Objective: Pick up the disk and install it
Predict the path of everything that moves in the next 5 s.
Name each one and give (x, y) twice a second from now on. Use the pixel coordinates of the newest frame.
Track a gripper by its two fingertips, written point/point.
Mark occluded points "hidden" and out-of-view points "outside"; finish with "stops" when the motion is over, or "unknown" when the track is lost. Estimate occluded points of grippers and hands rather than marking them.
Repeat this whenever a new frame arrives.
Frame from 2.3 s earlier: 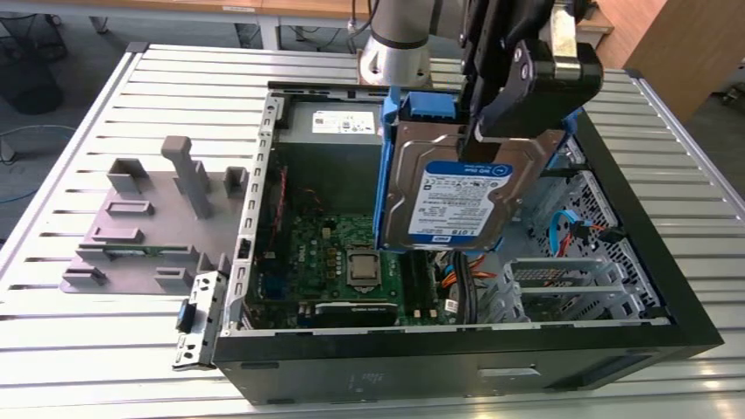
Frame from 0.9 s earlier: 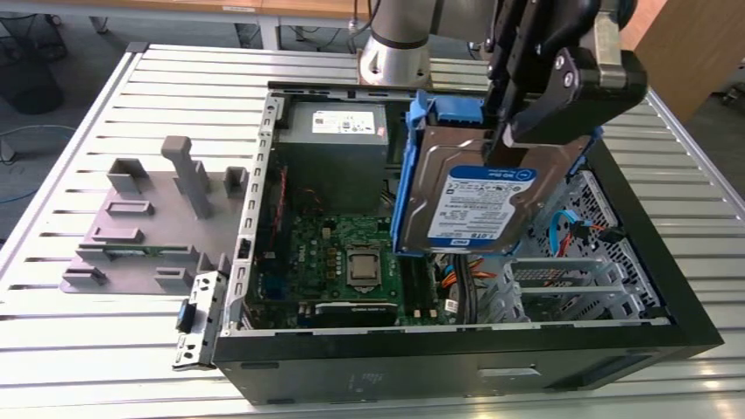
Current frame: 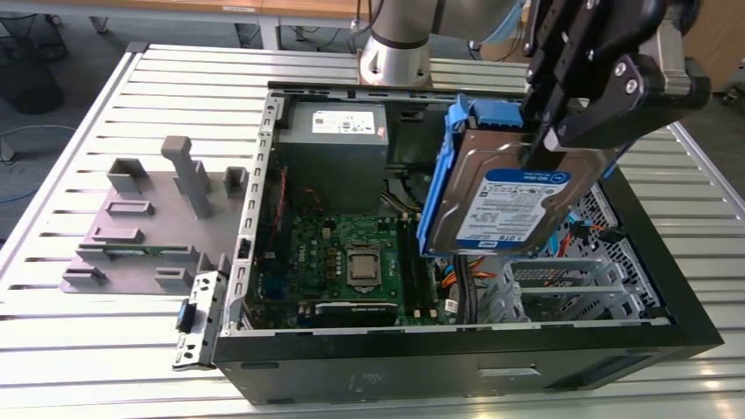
hard drive in blue caddy: (521, 185) (540, 188) (555, 188) (567, 189) (579, 191) (585, 195) (592, 199) (599, 203) (605, 206) (611, 208) (617, 210)
gripper: (524, 135)/(533, 163) (544, 136)/(554, 164) (562, 138)/(573, 166) (577, 139)/(589, 166) (591, 139)/(603, 167) (598, 144)/(612, 172) (604, 151)/(617, 179) (615, 156)/(629, 184) (620, 158)/(634, 186) stops

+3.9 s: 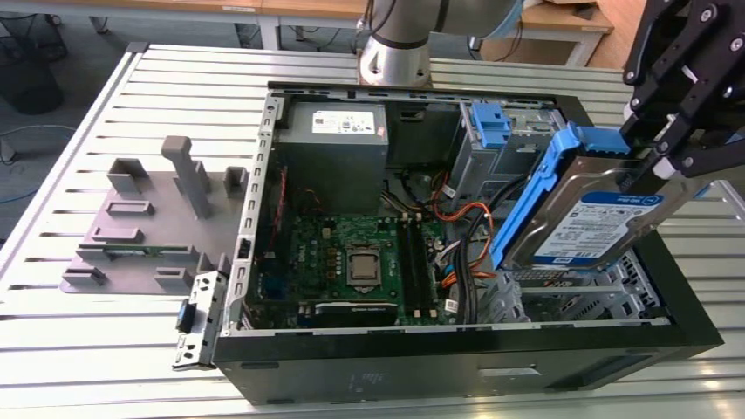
hard drive in blue caddy: (604, 206) (610, 208) (616, 210) (622, 212) (627, 214) (634, 216) (638, 218) (640, 221) (638, 222) stops
gripper: (620, 158)/(634, 186) (620, 158)/(634, 186) (622, 161)/(636, 190) (632, 164)/(647, 192) (646, 166)/(662, 195) (655, 168)/(671, 197) (658, 171)/(674, 199) (659, 174)/(675, 202) (656, 177)/(671, 205) (652, 177)/(668, 205) (649, 178)/(665, 205)

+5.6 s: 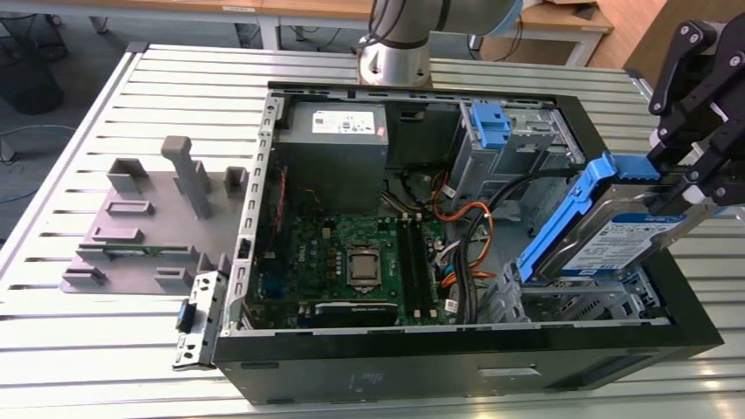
hard drive in blue caddy: (632, 225) (629, 225) (627, 226) (625, 227) (625, 227) (625, 227) (625, 227) (624, 227) (621, 230) (616, 234) (611, 239)
gripper: (646, 179)/(662, 207) (644, 179)/(660, 206) (640, 181)/(655, 208) (638, 182)/(653, 209) (638, 182)/(653, 209) (639, 182)/(654, 209) (640, 182)/(655, 209) (639, 183)/(654, 210) (636, 186)/(651, 212) (632, 190)/(646, 217) (626, 197)/(639, 224)

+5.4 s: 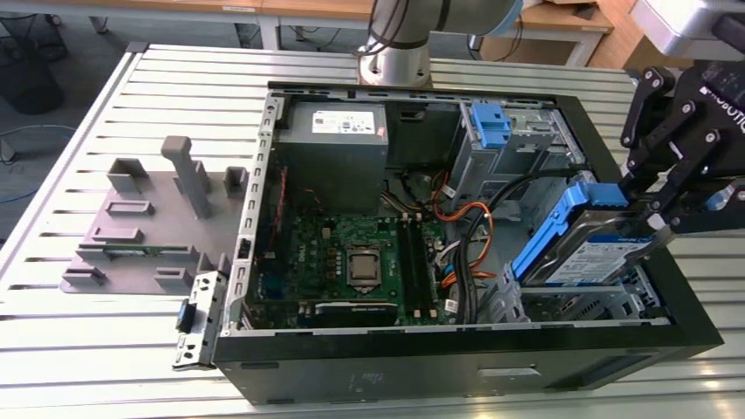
hard drive in blue caddy: (607, 243) (602, 247) (596, 252) (591, 256) (587, 261) (582, 265) (578, 269) (573, 272) (573, 273) (565, 282) (552, 296)
gripper: (620, 203)/(633, 229) (614, 210)/(627, 236) (609, 216)/(621, 242) (603, 223)/(614, 248) (598, 229)/(609, 254) (592, 234)/(603, 259) (587, 240)/(598, 264) (583, 245)/(592, 269) stops

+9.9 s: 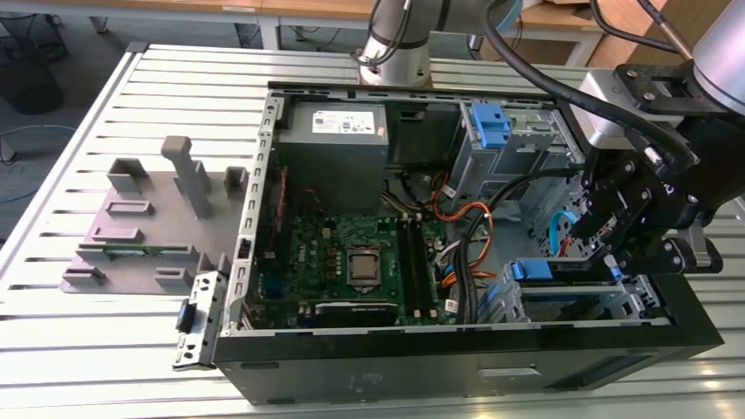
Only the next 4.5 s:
gripper: (583, 234)/(596, 266) (584, 234)/(597, 265) (585, 232)/(598, 264) (584, 231)/(597, 262) (583, 227)/(595, 258) (581, 223)/(593, 254) stops

